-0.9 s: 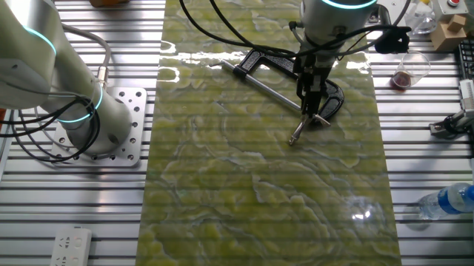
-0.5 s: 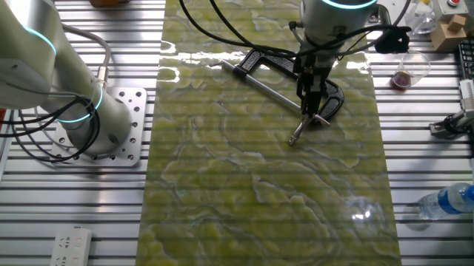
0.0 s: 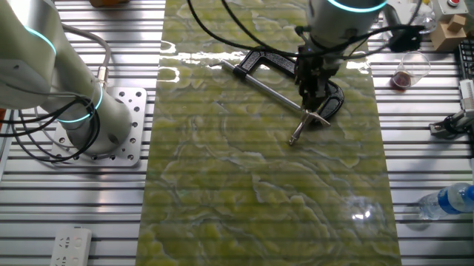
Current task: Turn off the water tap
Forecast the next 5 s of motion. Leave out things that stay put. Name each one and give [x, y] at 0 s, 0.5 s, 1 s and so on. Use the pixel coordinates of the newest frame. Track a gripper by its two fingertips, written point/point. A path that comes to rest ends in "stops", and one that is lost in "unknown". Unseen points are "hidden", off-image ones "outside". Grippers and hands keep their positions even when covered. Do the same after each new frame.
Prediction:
gripper: [299, 81]/[306, 107] [300, 92]/[303, 98] [301, 95]/[301, 95] [301, 96]/[301, 96] [319, 103]/[319, 103] [339, 105]/[339, 105] [339, 113]/[339, 113] [338, 118]/[338, 118] [331, 123]/[331, 123] [326, 125]/[326, 125] [318, 127]/[318, 127]

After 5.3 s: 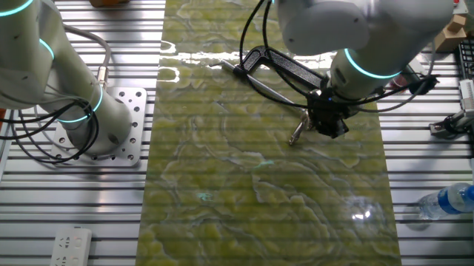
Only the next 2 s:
gripper: [313, 128]/[313, 128] [306, 128]/[306, 128] [306, 128]/[306, 128] [313, 111]/[313, 111] [302, 80]/[302, 80]

